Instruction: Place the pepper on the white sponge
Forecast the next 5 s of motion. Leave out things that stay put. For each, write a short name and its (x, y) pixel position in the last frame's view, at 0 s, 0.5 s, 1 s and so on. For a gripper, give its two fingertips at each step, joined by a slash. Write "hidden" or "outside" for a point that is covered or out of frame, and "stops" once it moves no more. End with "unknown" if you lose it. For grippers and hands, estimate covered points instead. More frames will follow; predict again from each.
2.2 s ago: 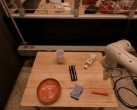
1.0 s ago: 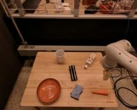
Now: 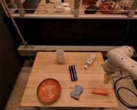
robot's right gripper: (106, 83)/(102, 67) (107, 87)/(103, 72) (107, 91)/(103, 75) (107, 93)/(103, 78) (106, 97)/(103, 81) (106, 99)/(102, 84) (105, 101)/(103, 85) (105, 99)/(103, 88) (105, 94)/(105, 92) (105, 93)/(105, 91) (105, 92)/(105, 90)

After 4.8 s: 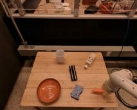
orange toy carrot: (101, 91) (101, 90) (99, 90) (97, 90) (94, 90) (88, 91) (84, 92) (80, 92) (79, 92) (78, 91) (78, 91)
robot's right gripper: (105, 92)/(104, 91) (105, 92)/(104, 90) (104, 91)/(103, 90) (101, 91)/(100, 89) (97, 91)/(97, 89) (92, 92)/(91, 90) (89, 92)/(88, 90) (84, 92)/(83, 90) (83, 91)/(82, 89) (82, 90)/(81, 88) (82, 91)/(80, 87)

